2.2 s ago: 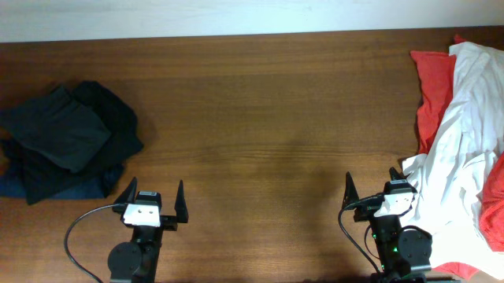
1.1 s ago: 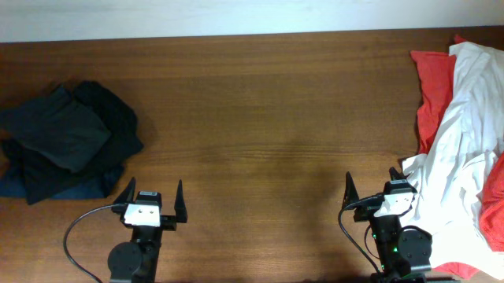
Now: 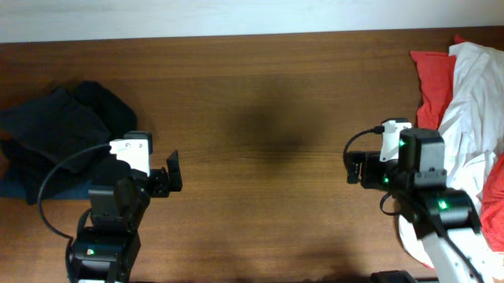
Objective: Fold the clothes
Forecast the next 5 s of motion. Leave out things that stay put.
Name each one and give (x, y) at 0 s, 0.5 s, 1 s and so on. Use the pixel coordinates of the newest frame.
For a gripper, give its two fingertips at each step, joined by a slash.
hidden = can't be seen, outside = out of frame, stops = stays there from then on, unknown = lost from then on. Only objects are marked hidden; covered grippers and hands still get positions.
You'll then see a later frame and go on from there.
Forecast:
white t-shirt: (462, 164) (462, 164) (459, 157) (399, 164) (323, 179) (323, 179) (244, 131) (223, 120) (223, 120) (220, 126) (216, 134)
robot's left gripper: (132, 152)/(176, 153) (133, 153)/(176, 153) (135, 152)/(178, 153) (135, 153)/(178, 153) (157, 153)/(196, 158) (197, 180)/(225, 181) (153, 80)/(154, 80) (176, 174)/(209, 166) (225, 194)/(255, 180) (228, 192)/(228, 192) (138, 192)/(138, 192)
robot's right gripper: (350, 156)/(392, 157) (400, 176)/(418, 186) (426, 160)/(426, 160) (313, 110)/(313, 110) (329, 118)/(371, 117) (333, 120)/(376, 120) (336, 122)/(379, 122) (337, 123)/(381, 123) (337, 125)/(381, 125) (339, 129)/(383, 128) (328, 141)/(362, 144)

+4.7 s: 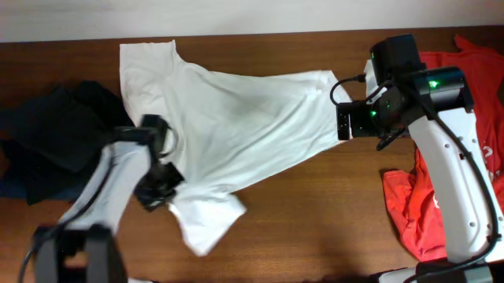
white t-shirt: (218, 130) (214, 137) (214, 137) (214, 137) (224, 98) (234, 82) (251, 102) (269, 132) (263, 127) (260, 123) (261, 140)
robot's left gripper: (174, 202)/(174, 202) (138, 192)/(138, 192) (138, 191)/(138, 191) (138, 191)/(138, 191) (119, 103)/(119, 103) (77, 20)/(77, 20) (136, 53)/(136, 53) (162, 191)/(162, 191) (163, 133)/(163, 133) (164, 131)/(186, 125) (165, 164)/(185, 159)
robot's right gripper: (340, 129)/(384, 128) (330, 150)/(357, 154) (333, 162)/(349, 165) (329, 166)/(346, 168) (376, 97)/(376, 97) (400, 15)/(401, 15) (421, 67)/(421, 67) (401, 186)/(401, 186) (394, 127)/(395, 127) (371, 138)/(390, 144) (378, 158)/(378, 158)

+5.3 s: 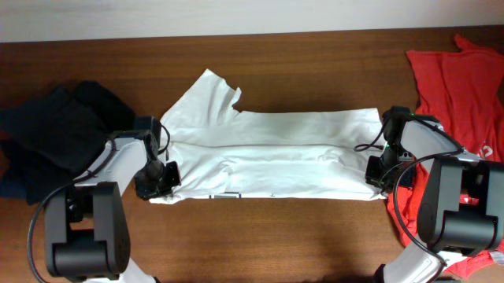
white t-shirt: (262, 152) (261, 153) (260, 154) (260, 156) (261, 159) (261, 175) stops
robot's left gripper: (168, 189)/(168, 189) (161, 98)/(187, 96) (196, 91)/(198, 91) (183, 107)/(183, 107) (178, 117)/(178, 117) (161, 173)/(161, 173) (175, 153)/(195, 150) (202, 150)/(218, 148) (206, 158)/(206, 158) (204, 172)/(224, 173) (171, 152)/(197, 147)
robot's right gripper: (380, 192)/(380, 192) (371, 153)/(396, 160) (370, 154)/(395, 162) (366, 101)/(389, 106) (376, 122)/(376, 122) (398, 165)/(403, 167) (382, 165)/(396, 168) (380, 168)/(394, 171) (380, 168)/(395, 171) (379, 169)/(395, 172) (395, 163)/(399, 165)

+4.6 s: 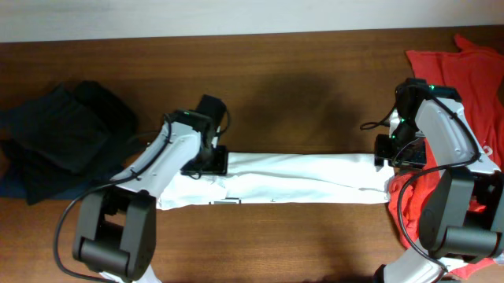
white t-shirt: (260, 178) (260, 178) (262, 178) (263, 178) (265, 177) (266, 175) (263, 175) (258, 174) (254, 174) (254, 169) (275, 168)
red t-shirt: (454, 157) (454, 157) (460, 155) (464, 155) stops
robot's left gripper: (197, 170)/(220, 170) (173, 153)/(198, 147) (173, 153)/(199, 148) (172, 154)/(201, 148) (169, 155)/(199, 150) (169, 156)/(199, 151) (174, 181)/(204, 176) (163, 170)/(163, 170) (258, 165)/(259, 166) (169, 121)/(194, 117) (166, 129)/(190, 123)
robot's right gripper: (378, 170)/(398, 174) (398, 175)/(402, 177) (443, 172)/(450, 180) (372, 178)/(392, 183) (393, 147)/(393, 148) (302, 164)/(307, 162) (335, 160)/(358, 160) (349, 159)/(372, 160) (357, 161)/(380, 163) (270, 150)/(288, 144) (303, 164)/(304, 164)

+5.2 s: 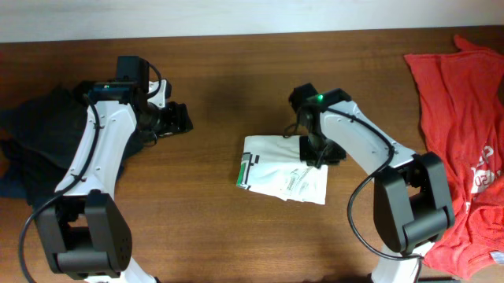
white t-shirt: (283, 168) (283, 168) (180, 106) (54, 134) stops
robot's left gripper: (165, 131)/(191, 125) (221, 147)/(246, 147) (163, 105)/(163, 105) outside/(32, 117) (157, 158)/(194, 153) (130, 189)/(174, 189) (130, 197)/(174, 197) (130, 197)/(174, 197) (128, 200)/(172, 200) (132, 179)/(174, 181) (132, 179)/(174, 181)
robot's right gripper: (319, 166)/(329, 165) (346, 165)/(366, 166) (357, 166)/(378, 169) (353, 168)/(382, 171) (319, 186)/(355, 190) (357, 201)/(399, 196) (362, 201)/(407, 198) (352, 174)/(395, 168) stops

